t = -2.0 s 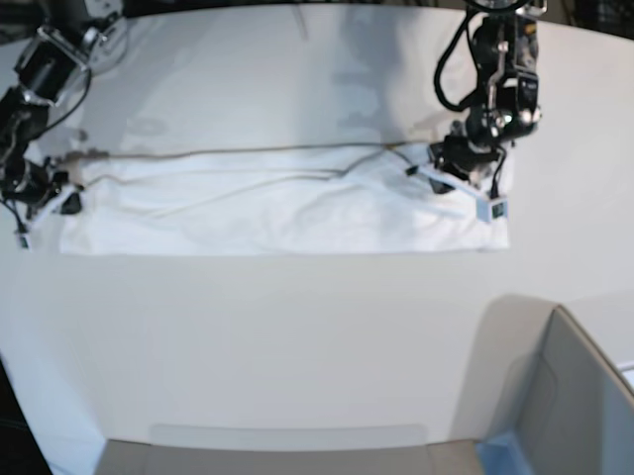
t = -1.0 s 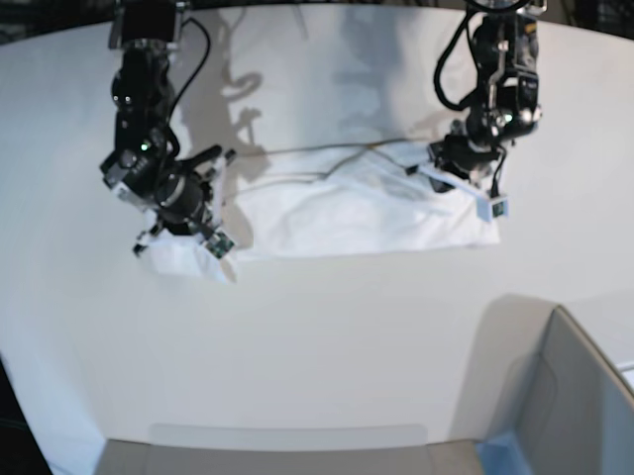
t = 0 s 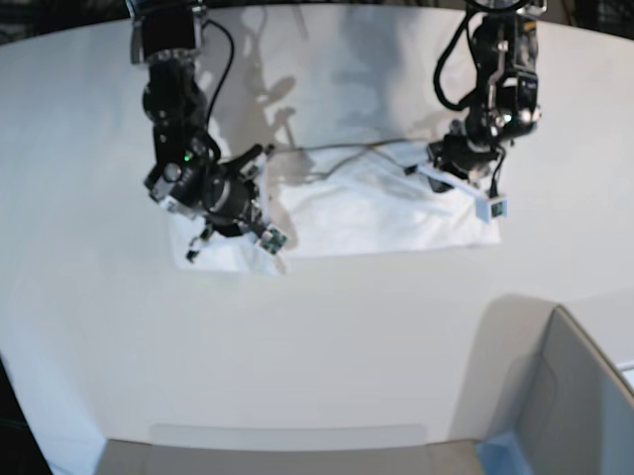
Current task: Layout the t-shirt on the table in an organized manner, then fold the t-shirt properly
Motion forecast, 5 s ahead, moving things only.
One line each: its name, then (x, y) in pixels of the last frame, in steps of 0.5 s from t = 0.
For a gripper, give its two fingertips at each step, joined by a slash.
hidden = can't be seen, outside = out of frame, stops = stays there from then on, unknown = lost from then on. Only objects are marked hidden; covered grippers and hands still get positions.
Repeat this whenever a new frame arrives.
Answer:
white t-shirt: (330, 205) (330, 205) (330, 205) (330, 205) (330, 205) (330, 205) (332, 208) (340, 215) (336, 220) (303, 221) (283, 223)
robot's left gripper: (425, 183)/(421, 184) (423, 182)/(419, 183) (426, 184)/(421, 186) (446, 212)/(425, 215) (499, 206)/(466, 213) (489, 183)/(457, 185) (445, 187)/(436, 186) (475, 206)/(470, 205) (458, 235)/(453, 233) (365, 258)/(360, 255) (269, 244)/(263, 241)
robot's right gripper: (257, 222)/(254, 224) (276, 219)/(260, 236) (248, 255)/(232, 266) (162, 211)/(162, 211) (163, 209)/(162, 210) (163, 205)/(163, 205) (164, 205)/(164, 205) (163, 231)/(162, 232) (135, 216)/(134, 216) (83, 187)/(83, 187) (86, 187)/(86, 187)

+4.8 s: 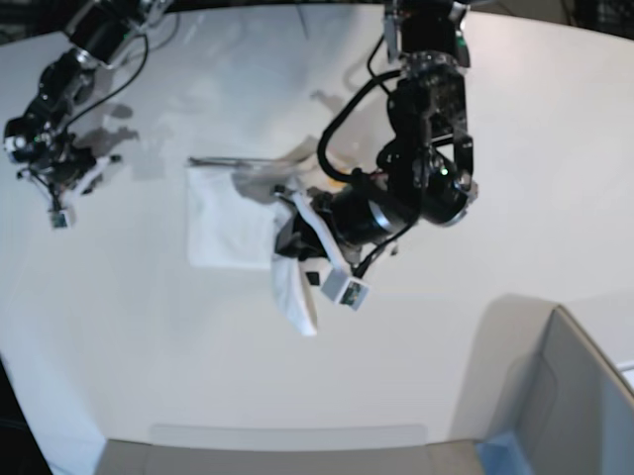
white t-shirt: (282, 220) (284, 228) (286, 236) (273, 230) (260, 225) (258, 221) (258, 219) (253, 213) (248, 207) (255, 206) (258, 205)
robot's left gripper: (285, 243)/(280, 240) (244, 225)/(238, 222) (347, 328)/(340, 326) (327, 291)/(321, 289) (224, 222)/(218, 219) (207, 220)/(201, 218) (198, 224)/(192, 223) (191, 214)/(162, 203) (276, 234)/(253, 228) (294, 204)/(273, 199) (286, 164)/(277, 161)
robot's right gripper: (85, 188)/(84, 188) (87, 187)/(87, 187) (89, 185)/(88, 185) (97, 188)/(96, 188) (97, 188)/(97, 188) (98, 187)/(97, 187) (98, 187)/(97, 187) (98, 187)/(98, 187) (90, 214)/(90, 214) (194, 237)/(194, 237) (216, 265)/(215, 265)

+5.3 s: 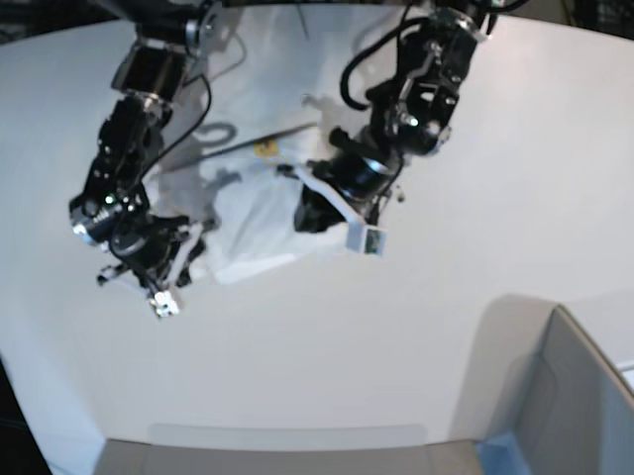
white t-shirt: (257, 205) (273, 204) (289, 204) (295, 204) (295, 204) (367, 225) (469, 235) (472, 223) stops
robot's left gripper: (292, 218)/(282, 215) (313, 255)/(304, 253) (332, 169)/(324, 167) (331, 213)/(322, 212) (288, 190)/(279, 188) (392, 216)/(388, 216) (483, 206)/(479, 208) (493, 241)/(489, 243) (524, 240)/(521, 241) (492, 151)/(488, 151) (488, 50)/(484, 50)
robot's right gripper: (182, 283)/(182, 283) (183, 191)/(183, 192) (208, 242)/(208, 242) (190, 297)/(190, 297) (92, 211)/(91, 211) (87, 201)/(87, 201) (89, 202)/(88, 202) (101, 247)/(100, 247) (125, 270)/(124, 270) (112, 184)/(111, 184) (109, 97)/(109, 97)

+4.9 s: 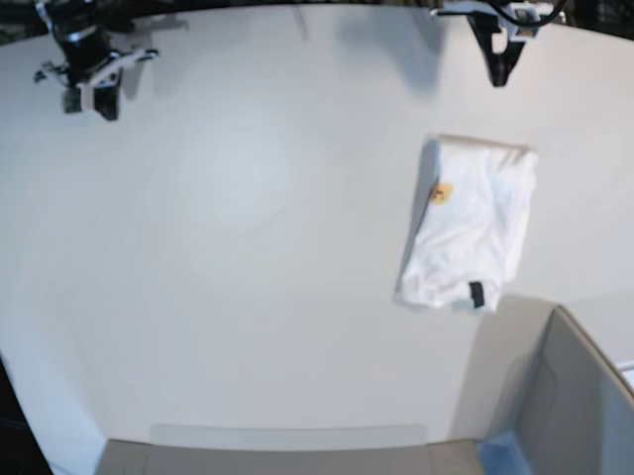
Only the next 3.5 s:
robot's left gripper: (487, 69)/(483, 69) outside outside outside outside outside outside outside
robot's right gripper: (104, 117)/(104, 117) (122, 28)/(121, 28) outside outside outside outside outside outside

